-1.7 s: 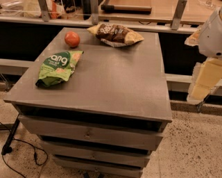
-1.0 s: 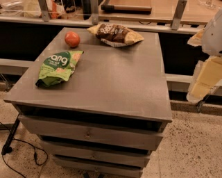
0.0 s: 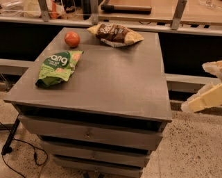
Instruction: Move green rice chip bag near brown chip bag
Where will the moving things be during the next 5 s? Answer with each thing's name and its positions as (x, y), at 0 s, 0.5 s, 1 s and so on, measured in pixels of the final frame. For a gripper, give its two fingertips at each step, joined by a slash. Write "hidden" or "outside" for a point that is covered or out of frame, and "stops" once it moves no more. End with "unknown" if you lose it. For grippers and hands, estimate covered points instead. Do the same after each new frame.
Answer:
robot gripper: (183, 108)/(204, 66) (169, 107)/(190, 67) (157, 104)/(182, 66) (144, 101)/(172, 64) (124, 99)/(154, 62) (103, 96)/(137, 60) (88, 96)/(123, 60) (78, 95)/(113, 60) (69, 91)/(105, 58) (60, 86)/(94, 53) (54, 85)/(85, 51)

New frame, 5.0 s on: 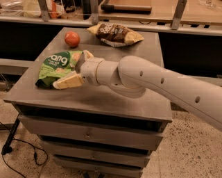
green rice chip bag: (59, 68) (59, 68) (59, 68) (60, 66) (61, 64) (61, 64) (61, 64) (61, 64) (61, 64) (61, 64) (63, 63)
robot gripper: (54, 85)/(85, 51) (49, 85)/(79, 51) (46, 83)/(75, 53) (50, 75)/(65, 59) (50, 76)/(64, 58) (47, 83)/(72, 53) (46, 87)/(78, 50) (46, 87)/(78, 50) (46, 88)/(78, 51) (50, 79)/(69, 57) (53, 72)/(61, 64)

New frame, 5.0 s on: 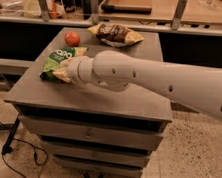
green rice chip bag: (63, 63) (64, 62) (69, 60) (79, 55) (89, 51) (98, 48) (103, 48) (104, 49) stops
brown chip bag: (116, 35) (116, 35) (116, 35) (116, 35) (116, 34) (117, 34) (120, 33) stops
robot gripper: (53, 72)/(61, 64) (55, 70)/(61, 63) (58, 67)/(63, 61) (67, 62)/(73, 55) (78, 56)/(83, 50) (87, 52)/(92, 46) (93, 51)/(98, 45) (92, 55)/(103, 43) (89, 62)/(113, 36) (87, 67)/(120, 33) (90, 68)/(123, 37)

